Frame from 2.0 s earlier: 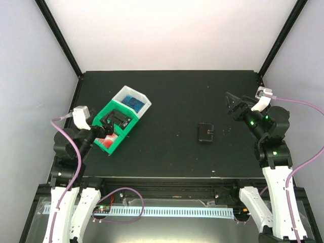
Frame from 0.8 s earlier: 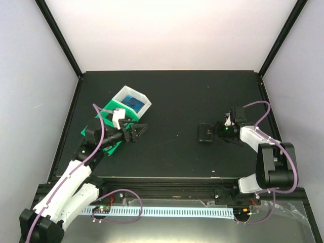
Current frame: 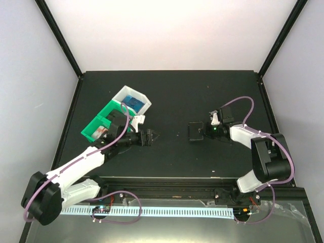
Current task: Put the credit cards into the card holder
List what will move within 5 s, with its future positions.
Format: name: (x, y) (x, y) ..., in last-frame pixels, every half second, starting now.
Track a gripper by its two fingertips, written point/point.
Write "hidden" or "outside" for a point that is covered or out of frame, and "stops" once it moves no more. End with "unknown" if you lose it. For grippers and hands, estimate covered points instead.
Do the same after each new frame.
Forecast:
black card holder: (196, 131) (181, 135) (166, 141) (164, 141) (168, 140) (169, 139) (167, 138) (166, 136) (165, 136) (163, 136) (162, 134)
left gripper: (160, 135)/(160, 133) (153, 133)/(152, 129) (134, 126)/(133, 119) (130, 134)/(128, 126) (154, 132)/(153, 128) (166, 134)/(167, 131) (165, 139)/(165, 136) (168, 129)/(168, 126) (169, 128)/(169, 125) (168, 131)/(169, 128) (165, 133)/(166, 129)
right gripper: (200, 133)/(200, 130) (178, 136)/(176, 133) (151, 144)/(148, 140) (156, 150)/(153, 146) (171, 149)/(169, 143) (177, 146)/(176, 140) (173, 136)/(172, 131) (176, 141)/(175, 135) (175, 142)/(174, 136) (172, 141)/(171, 135) (169, 137)/(168, 132)

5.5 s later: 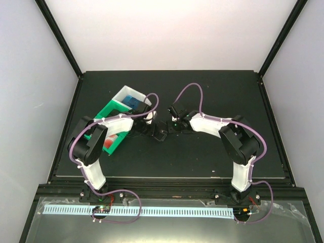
black card holder: (161, 132) (160, 132) (160, 133) (161, 132) (164, 130) (167, 129) (170, 127) (172, 125) stops
left gripper: (162, 134)/(163, 131) (161, 135)/(161, 131) (160, 136)/(160, 132) (159, 136)/(159, 132) (160, 136)/(160, 132) (161, 135)/(161, 132) (166, 133)/(166, 130) (169, 129)/(169, 127) stops
right gripper: (166, 132)/(166, 129) (164, 135)/(163, 132) (162, 139)/(160, 135) (162, 138)/(160, 134) (164, 136)/(161, 134) (166, 135)/(163, 133) (169, 135)/(167, 132) (172, 133)/(169, 130) (175, 131)/(173, 128) (177, 130)/(175, 127) (172, 131)/(170, 128)

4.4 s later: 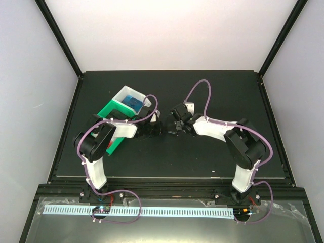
left gripper: (169, 129)/(169, 127) (169, 129)/(169, 127) (169, 129)/(169, 127) (168, 130)/(168, 127) (168, 130)/(168, 128) (168, 131)/(168, 128) (166, 133)/(166, 130) (165, 137)/(165, 135) (166, 138)/(166, 136) (170, 135)/(170, 133) (172, 133)/(172, 131)
right gripper: (178, 130)/(176, 127) (173, 131)/(171, 128) (170, 133)/(167, 131) (174, 130)/(172, 127) (179, 127)/(178, 124) (179, 128)/(178, 125) (179, 128)/(178, 125) (182, 128)/(181, 124) (181, 130)/(180, 126) (180, 131)/(179, 127) (184, 134)/(182, 130)

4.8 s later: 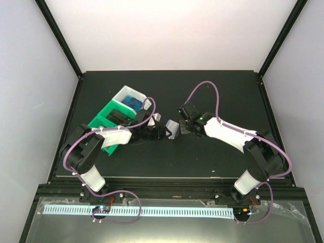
left gripper: (172, 135)/(172, 133) (173, 131)/(173, 129) (175, 132)/(175, 130) (178, 131)/(177, 129) (181, 131)/(181, 128) (184, 130)/(183, 128) (186, 131)/(185, 128) (188, 131)/(188, 127) (190, 124)/(190, 121) (166, 120)/(166, 116) (141, 125)/(141, 121)
right gripper: (182, 134)/(181, 130) (186, 135)/(185, 131) (187, 134)/(185, 131) (186, 134)/(185, 131) (186, 134)/(186, 130) (190, 134)/(190, 130) (191, 137)/(191, 131) (189, 139)/(189, 132) (188, 134)/(188, 129) (178, 133)/(177, 129) (172, 138)/(170, 134)

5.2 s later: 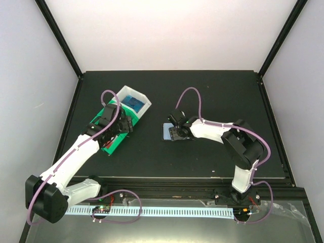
green and white card bins: (117, 119) (117, 119) (118, 119) (120, 118) (123, 114) stops
red and white credit card: (105, 137) (105, 137) (106, 137) (108, 136) (114, 133) (115, 133) stops
left gripper: (133, 129)/(132, 125) (121, 133)/(120, 129) (117, 137)/(116, 134) (121, 133)/(120, 130) (126, 130)/(126, 126) (126, 130)/(126, 127) (127, 133)/(127, 129) stops
right gripper: (172, 140)/(170, 135) (166, 135)/(164, 130) (154, 131)/(153, 127) (145, 124)/(144, 119) (146, 120)/(146, 114) (142, 119)/(142, 113) (141, 122)/(141, 117) (138, 124)/(138, 119) (135, 123)/(136, 118) (132, 119)/(132, 114) (132, 118)/(133, 114)

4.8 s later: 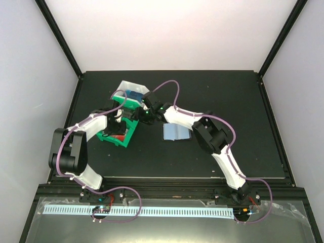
red and white credit card: (116, 133) (120, 133) (125, 135) (125, 135) (126, 134) (133, 123) (146, 110) (146, 105) (142, 106) (139, 108) (136, 110)
left gripper: (126, 133)/(126, 130) (130, 132)/(130, 129) (136, 131)/(135, 128) (137, 130)/(136, 128) (134, 131)/(133, 128) (133, 120)/(132, 118) (141, 106)/(141, 104) (140, 102)/(140, 100) (136, 103)/(136, 101) (133, 105)/(133, 103) (131, 107)/(131, 105)
right gripper: (131, 118)/(131, 113) (134, 118)/(135, 114) (136, 120)/(136, 116) (136, 119)/(136, 115) (135, 116)/(135, 111) (148, 102)/(147, 98) (152, 105)/(151, 102) (152, 107)/(152, 104) (150, 108)/(150, 104) (144, 109)/(144, 106) (142, 110)/(141, 108)

